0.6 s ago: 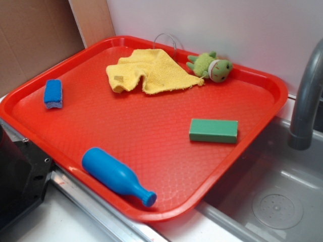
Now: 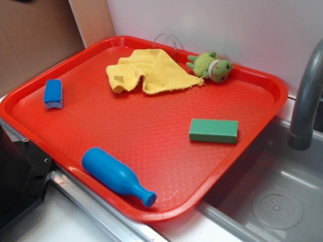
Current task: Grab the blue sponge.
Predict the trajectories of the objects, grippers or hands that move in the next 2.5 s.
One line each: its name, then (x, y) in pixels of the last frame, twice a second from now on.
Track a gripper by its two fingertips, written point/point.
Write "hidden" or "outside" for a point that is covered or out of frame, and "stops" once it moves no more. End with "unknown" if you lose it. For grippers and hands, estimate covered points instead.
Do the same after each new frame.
blue sponge: (53, 94) (53, 94) (55, 94) (59, 94) (65, 74) (75, 35)
robot's right gripper: outside/(37, 4) (13, 51)/(51, 47) (24, 88)/(59, 82) (49, 101)/(81, 98) (62, 88)/(84, 87) (82, 22)/(101, 26)

